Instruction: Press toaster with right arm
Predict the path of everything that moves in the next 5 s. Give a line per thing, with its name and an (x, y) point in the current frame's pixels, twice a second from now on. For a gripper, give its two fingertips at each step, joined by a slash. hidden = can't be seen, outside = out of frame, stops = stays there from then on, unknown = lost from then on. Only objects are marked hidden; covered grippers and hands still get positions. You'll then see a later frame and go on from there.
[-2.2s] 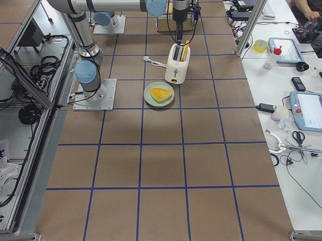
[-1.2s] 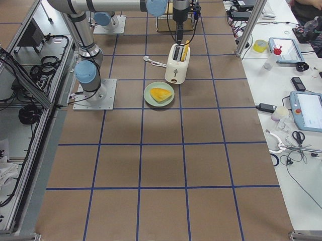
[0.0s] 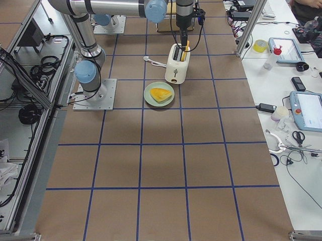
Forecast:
robot gripper: (183, 50)/(184, 50) (184, 55)/(185, 55) (184, 61)/(185, 61) (180, 64)/(182, 64) (177, 68)/(179, 68) (177, 72)/(178, 72) (176, 75)/(178, 75) (176, 75)/(178, 75) (176, 76)/(177, 76) (176, 78)/(177, 78) (176, 79)/(177, 79)

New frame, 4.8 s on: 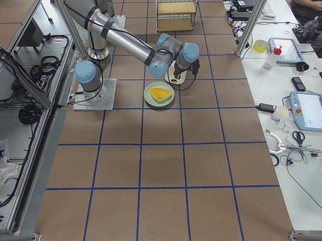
robot gripper: (176, 78)/(177, 78) (176, 79)/(177, 79) (176, 80)/(177, 80) (176, 79)/(178, 79) (178, 77)/(179, 77) (182, 68)/(183, 68) (183, 61)/(184, 61) (182, 49)/(183, 49) (183, 46)/(184, 46) (183, 43)/(184, 43) (183, 42)/(184, 42)

